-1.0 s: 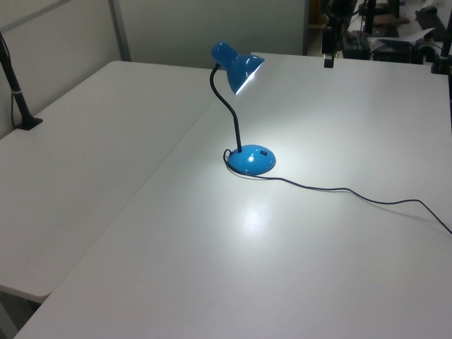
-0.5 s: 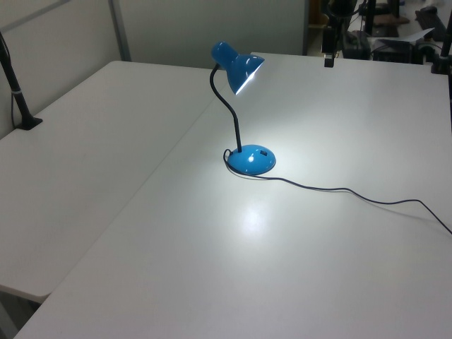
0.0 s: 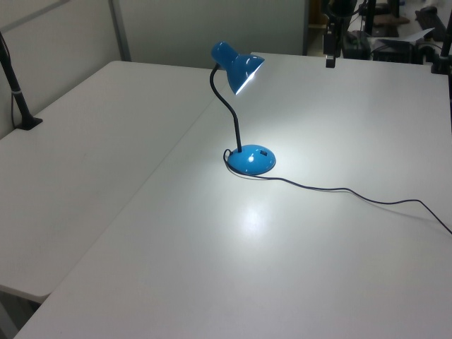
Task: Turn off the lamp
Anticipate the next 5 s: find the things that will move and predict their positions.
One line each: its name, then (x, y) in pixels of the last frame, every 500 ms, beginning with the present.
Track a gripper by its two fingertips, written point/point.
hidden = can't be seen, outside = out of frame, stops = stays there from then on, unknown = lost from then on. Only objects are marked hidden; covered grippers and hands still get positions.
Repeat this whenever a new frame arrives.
gripper: (336, 57)/(331, 67) (334, 66)/(334, 66) (312, 94)/(312, 94) (296, 121)/(296, 121) (282, 134)/(282, 135) (274, 143)/(274, 143) (269, 151)/(269, 152) (267, 153)/(267, 153) (269, 155)/(269, 155) (284, 152)/(284, 153) (309, 117)/(309, 117)

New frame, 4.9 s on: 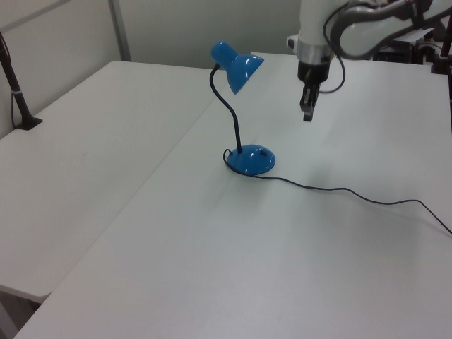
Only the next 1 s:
gripper: (308, 121)/(307, 121) (320, 91)/(320, 91) (329, 71)/(328, 74)

